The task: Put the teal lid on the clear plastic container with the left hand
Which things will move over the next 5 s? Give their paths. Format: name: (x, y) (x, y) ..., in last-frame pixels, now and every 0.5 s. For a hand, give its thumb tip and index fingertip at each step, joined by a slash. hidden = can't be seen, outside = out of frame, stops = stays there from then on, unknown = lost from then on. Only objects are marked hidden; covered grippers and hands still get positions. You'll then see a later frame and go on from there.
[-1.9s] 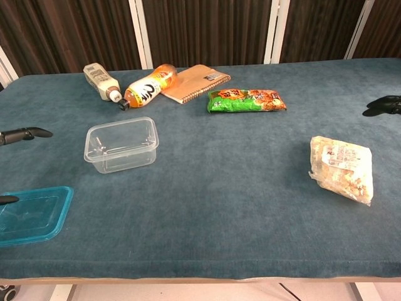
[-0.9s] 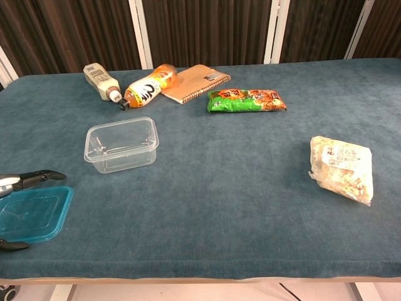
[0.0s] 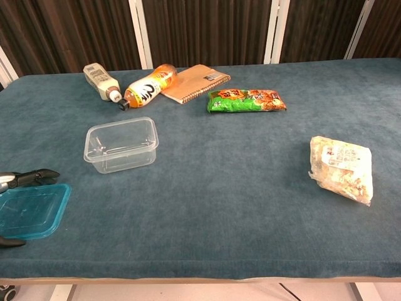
teal plastic lid: (28, 213) (21, 212) (8, 183) (30, 124) (122, 120) (126, 122) (122, 129) (119, 133) (119, 135) stops
left robot hand: (26, 243)/(60, 174) (16, 243)/(52, 184) (3, 210)/(32, 163) (42, 146)/(58, 100) (138, 135)/(140, 98) (143, 138)/(143, 103) (138, 145)/(140, 105) (134, 150)/(136, 102) (134, 152)/(136, 101) stops

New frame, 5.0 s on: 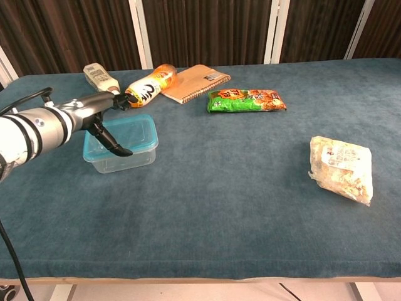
left robot hand: (132, 154)/(138, 101) (135, 129)/(148, 85) (123, 144)/(143, 109) (123, 151)/(142, 116) (103, 133)/(124, 101) (85, 135)/(106, 105) (89, 142)/(110, 113) (92, 137)/(115, 107) (89, 132)/(115, 99) (84, 151)/(112, 117) (85, 158)/(113, 124)

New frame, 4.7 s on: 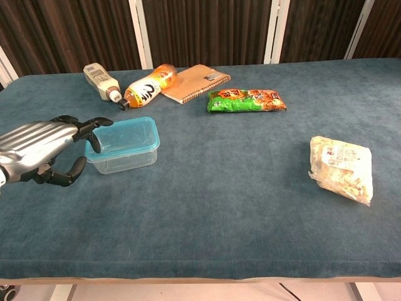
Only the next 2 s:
left robot hand: (85, 157)/(113, 123) (85, 159)/(113, 125) (86, 161)/(115, 127) (86, 152)/(115, 115) outside

